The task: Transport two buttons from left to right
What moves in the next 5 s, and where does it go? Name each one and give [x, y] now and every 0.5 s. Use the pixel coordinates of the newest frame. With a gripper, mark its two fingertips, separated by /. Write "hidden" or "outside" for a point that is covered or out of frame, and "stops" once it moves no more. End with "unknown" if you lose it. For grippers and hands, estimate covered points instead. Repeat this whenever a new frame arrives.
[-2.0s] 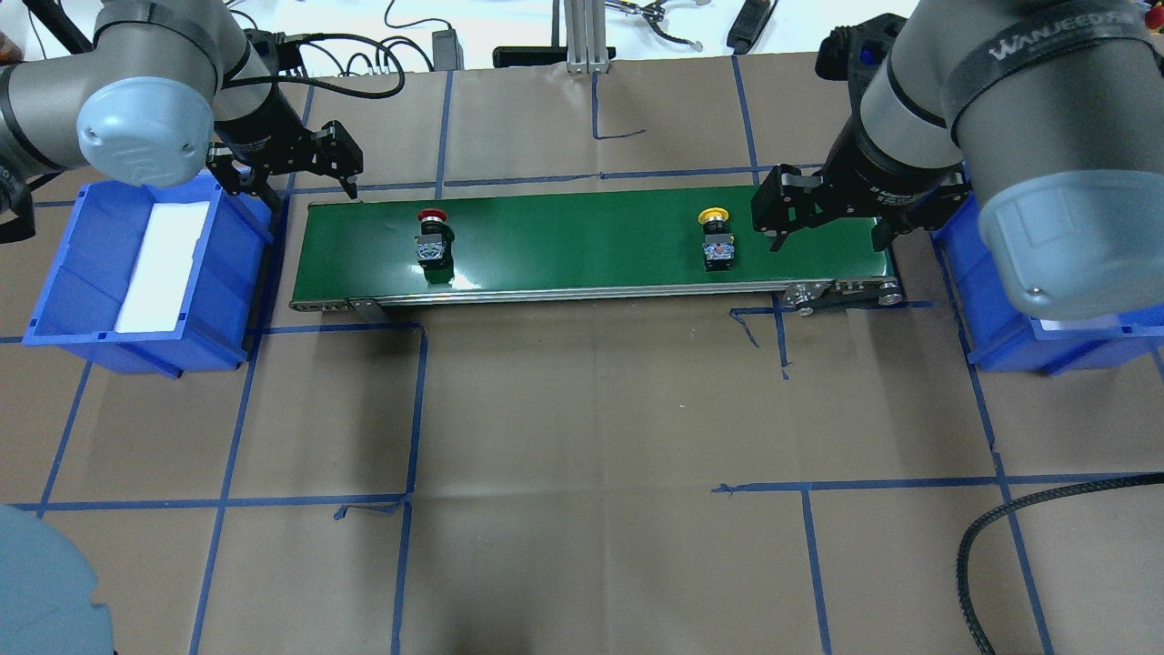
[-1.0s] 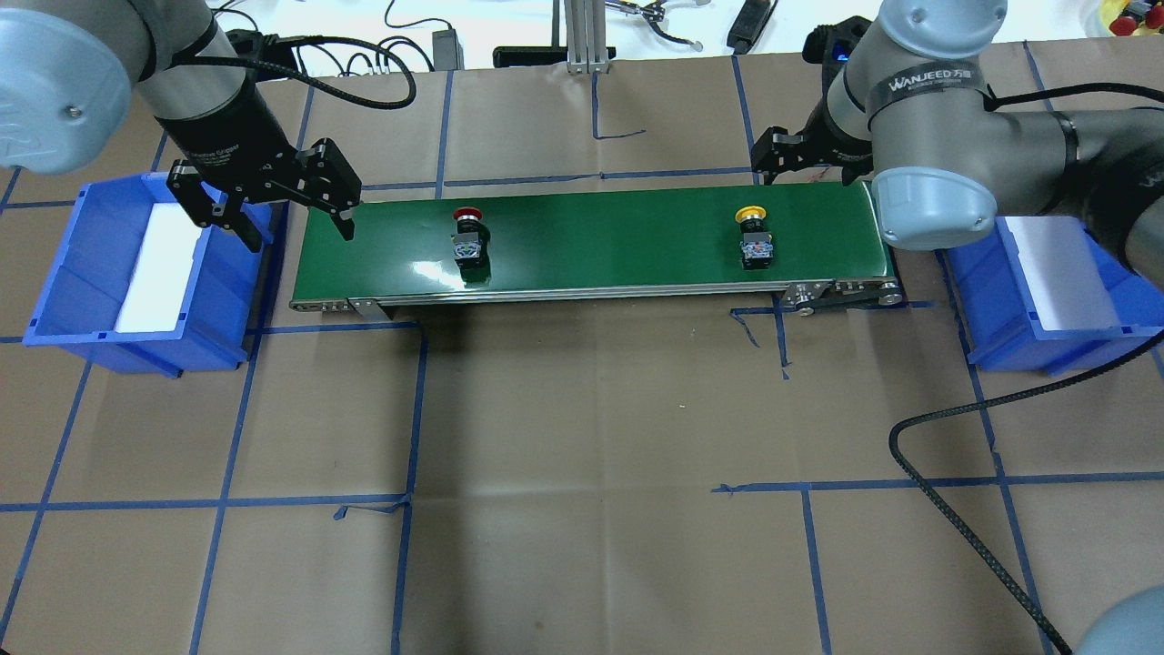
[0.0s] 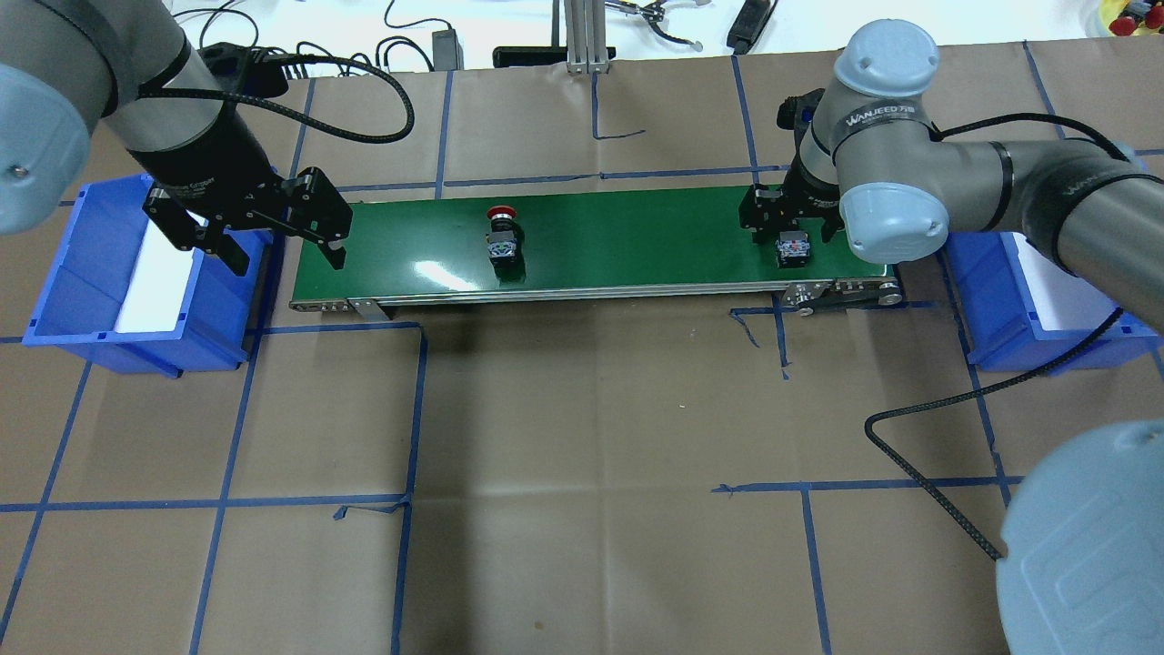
yellow-capped push button: [791, 237] [807, 230] [919, 171] [1100, 165] [1108, 242] [1069, 285] [1057, 295] stops
red-capped push button: [504, 237] [520, 237] [538, 235] [556, 235] [575, 233] [592, 233] [609, 231] [626, 231] [643, 229] [661, 229] [678, 227]
robot's right gripper: [758, 234]/[823, 235] [785, 235]/[815, 234] [894, 180]/[928, 177] [1080, 163]/[1116, 157] [1077, 243]/[1108, 238] [1042, 287]/[1071, 283] [1031, 297]/[1059, 293] [1029, 285]/[1091, 276] [1072, 228]/[1148, 218] [998, 150]/[1081, 143] [828, 129]/[911, 126]

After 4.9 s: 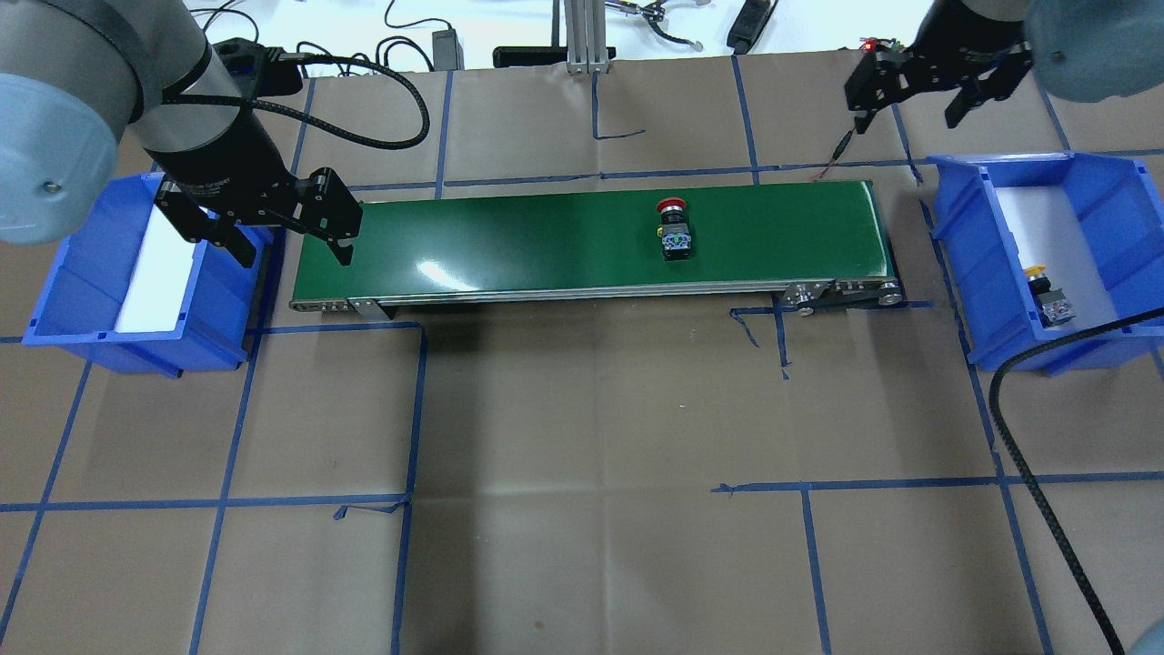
red-capped push button: [673, 227] [690, 227] [707, 226] [726, 226] [744, 226] [763, 226] [778, 222] [851, 178] [925, 159] [982, 171] [1039, 182]
robot's right gripper: [869, 126]/[952, 121] [771, 155]/[852, 153] [749, 179]/[823, 176] [737, 196]/[806, 193] [734, 213]/[801, 210] [733, 233]/[798, 231] [749, 237]/[791, 235] [814, 196]/[845, 192] [990, 150]/[1027, 146] [1101, 167]/[1137, 162] [1053, 189]/[1085, 185]

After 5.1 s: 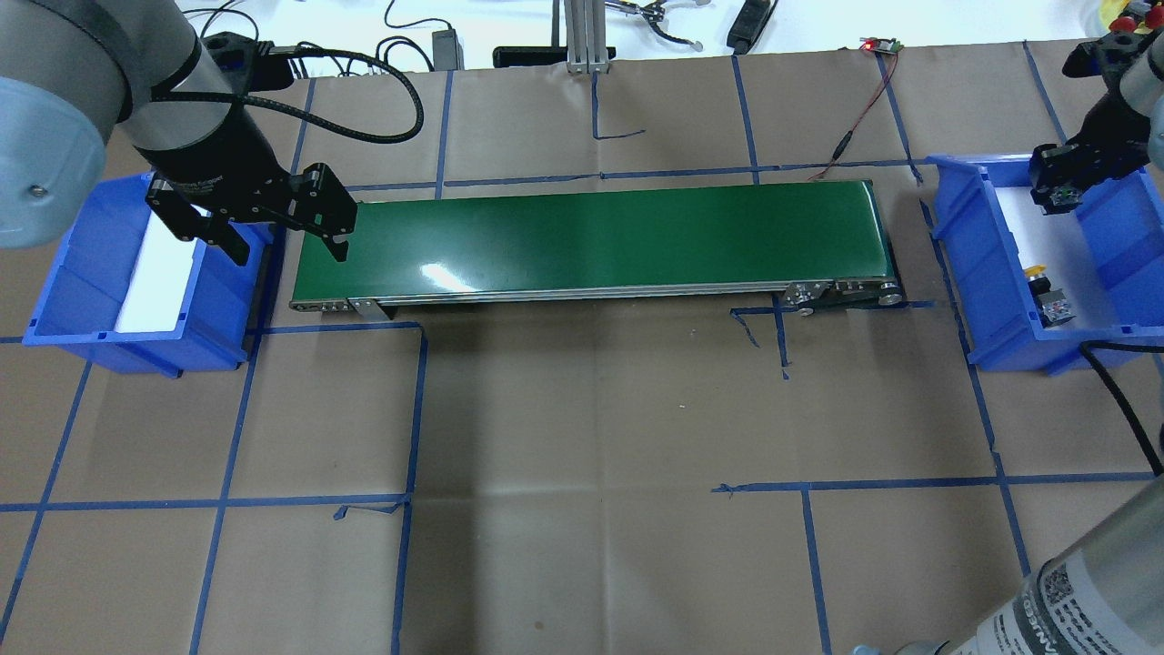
red-capped push button: [1055, 186] [1029, 206] [1023, 212] stops
robot's right gripper: [1040, 197]/[1070, 193] [1016, 219]/[1045, 216] [1012, 225]/[1040, 223] [1006, 215]/[1071, 209] [1048, 171]/[1125, 162] [1019, 124]/[1105, 116] [889, 145]/[984, 144] [786, 187]/[880, 179] [785, 193]/[882, 194] stops

